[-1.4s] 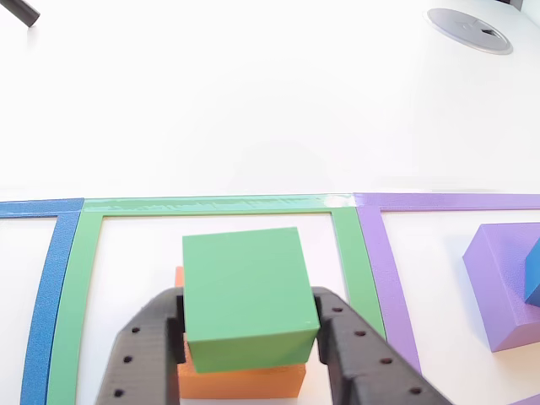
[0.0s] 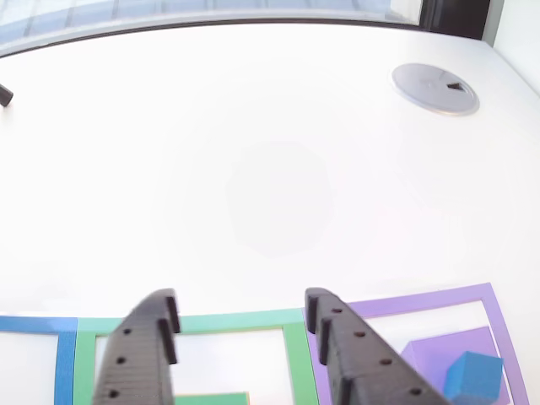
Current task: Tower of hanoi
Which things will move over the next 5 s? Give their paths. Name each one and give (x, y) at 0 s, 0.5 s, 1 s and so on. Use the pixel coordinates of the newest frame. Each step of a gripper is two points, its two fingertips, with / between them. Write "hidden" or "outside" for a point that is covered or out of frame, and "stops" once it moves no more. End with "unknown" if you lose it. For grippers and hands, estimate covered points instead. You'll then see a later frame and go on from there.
green block: (211, 403) (175, 297) (139, 190) (71, 235) (0, 353) hidden hidden hidden hidden hidden (27, 403)
small blue cube: (473, 381) (398, 256) (322, 132) (267, 149) (232, 254) (225, 299) (221, 306) (240, 310) (262, 317) stops
black two-finger gripper: (171, 289)/(309, 289) (173, 289)/(309, 289) (175, 289)/(309, 289) (125, 295)/(309, 288) (57, 303)/(309, 288) (56, 304)/(309, 288) (63, 302)/(309, 288) (109, 295)/(309, 288) (174, 289)/(309, 288) (213, 289)/(310, 288) (217, 289)/(311, 288)

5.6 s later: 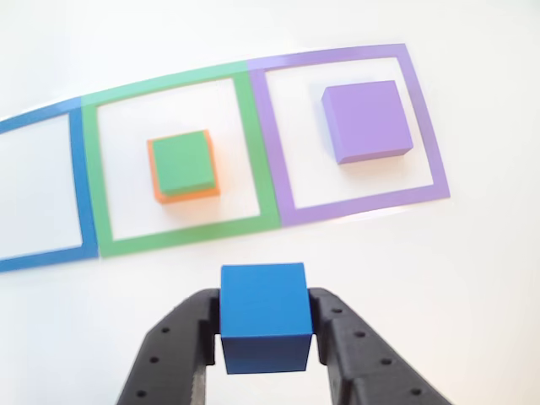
green block: (183, 164) (279, 142) (282, 253) (279, 384) (255, 386) (257, 363) (262, 355) (250, 380) (237, 403) (164, 218) (116, 191)
small blue cube: (266, 318) (266, 318) (266, 318) (266, 318) (266, 318) (266, 318) (263, 326) (250, 365) (237, 403) (156, 206) (106, 179)
black two-finger gripper: (217, 289)/(311, 288) (217, 289)/(311, 288) (217, 289)/(311, 288) (217, 289)/(311, 288) (217, 289)/(311, 288) (217, 289)/(311, 288) (216, 289)/(311, 288) (215, 289)/(310, 288) (213, 289)/(309, 288) (265, 292)/(308, 288) (242, 292)/(308, 288)

